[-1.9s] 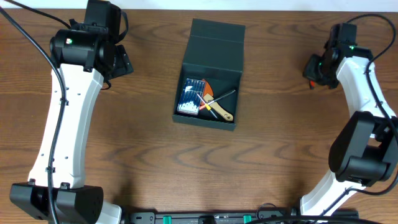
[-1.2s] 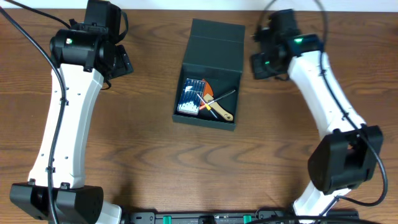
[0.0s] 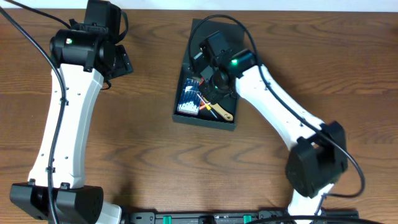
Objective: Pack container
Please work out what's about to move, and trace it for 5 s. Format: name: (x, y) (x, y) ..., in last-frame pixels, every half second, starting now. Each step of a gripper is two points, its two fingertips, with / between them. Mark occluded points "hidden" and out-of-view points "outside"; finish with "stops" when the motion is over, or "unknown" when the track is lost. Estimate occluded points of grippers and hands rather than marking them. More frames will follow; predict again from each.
red-handled pliers: (209, 83) (212, 97) (215, 102) stops
left gripper: (98, 73)/(127, 65) (98, 73)/(127, 65) (98, 73)/(127, 65) (98, 73)/(127, 65) (98, 73)/(127, 65) (100, 71)/(128, 63) (106, 57)/(133, 51) (146, 48)/(153, 48) (158, 51)/(159, 53) (166, 58)/(166, 60) (168, 57)/(168, 59)
right gripper: (206, 90)/(213, 79) (208, 101)/(214, 91) (207, 107)/(215, 94) (208, 82)/(219, 69) (250, 52)/(265, 46) (285, 45)/(301, 44) (285, 44)/(298, 44) (279, 45)/(284, 44) (264, 67)/(264, 65) (255, 68)/(255, 66) (262, 64)/(262, 62)

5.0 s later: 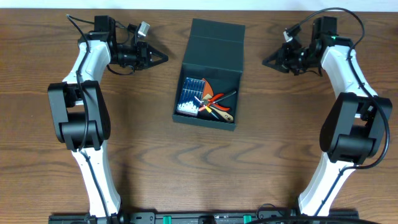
dark box with hinged lid: (210, 75) (210, 75) (210, 75) (210, 75) (210, 75) (210, 75) (210, 75) (210, 72) (210, 66) (209, 63) (210, 62)
left gripper: (168, 57)/(168, 59) (169, 56)/(169, 59) (172, 58)/(172, 60) (176, 60)/(176, 62) (178, 61)/(178, 63) (177, 62)/(177, 63) (184, 62)/(184, 63) (184, 62)/(184, 63) (182, 61)/(182, 63) (181, 61)/(181, 63) (181, 55)/(181, 57)
right gripper: (262, 63)/(262, 62) (256, 67)/(256, 65) (253, 68)/(253, 66) (251, 65)/(251, 62) (249, 66)/(249, 63) (244, 68)/(244, 66) (240, 66)/(240, 64) (239, 60)/(239, 58) (238, 56)/(238, 53) (237, 55)/(237, 52) (238, 51)/(238, 48)

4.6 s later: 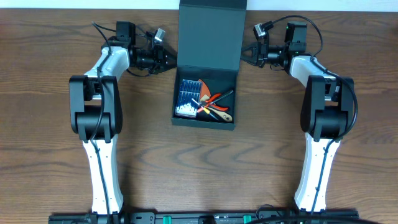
dark box with hinged lid: (208, 62) (211, 62) (213, 63) (212, 64) (210, 75) (205, 101) (204, 94) stops
left gripper: (181, 61)/(181, 63) (181, 53)/(181, 55) (181, 51)/(181, 53) (179, 53)/(179, 55) (177, 49)/(177, 51) (175, 39)/(175, 42) (172, 45)/(172, 47) (184, 69)/(185, 70) (193, 88)/(195, 89) stops
right gripper: (236, 55)/(236, 52) (238, 49)/(238, 47) (238, 42)/(238, 40) (234, 39)/(234, 36) (225, 39)/(225, 37) (208, 42)/(208, 39) (234, 32)/(234, 30) (244, 30)/(244, 27) (252, 27)/(252, 26) stops

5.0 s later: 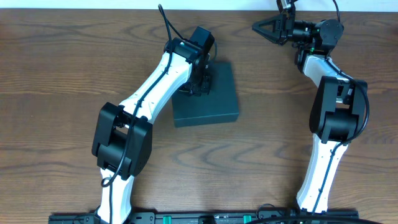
left gripper: (195, 90)/(197, 91) (194, 88)/(197, 89) (191, 77)/(199, 78) (133, 52)/(162, 48) (122, 47)/(155, 42) stops
right gripper: (252, 27)/(252, 26) (252, 27)/(252, 26) (252, 27)/(252, 26) (251, 30)/(254, 21) (252, 26)/(258, 14) (266, 24)/(270, 6) (286, 33)/(297, 21) (307, 24)/(341, 30) (306, 29)/(343, 32) (302, 35)/(342, 37) (322, 60)/(375, 61)

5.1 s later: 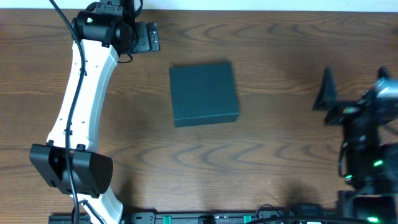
left gripper: (122, 47)/(155, 42) (122, 47)/(155, 42) (122, 47)/(155, 42) (122, 47)/(155, 42) (122, 47)/(155, 42) (122, 47)/(155, 42) (122, 47)/(155, 42) (102, 53)/(132, 44) (51, 67)/(75, 49) (0, 82)/(19, 54) (25, 109)/(56, 87)
right gripper: (328, 67)/(383, 67) (305, 96)/(349, 96) (290, 114)/(327, 114) (286, 119)/(323, 117) (281, 123)/(318, 120) (279, 125)/(315, 121) stops

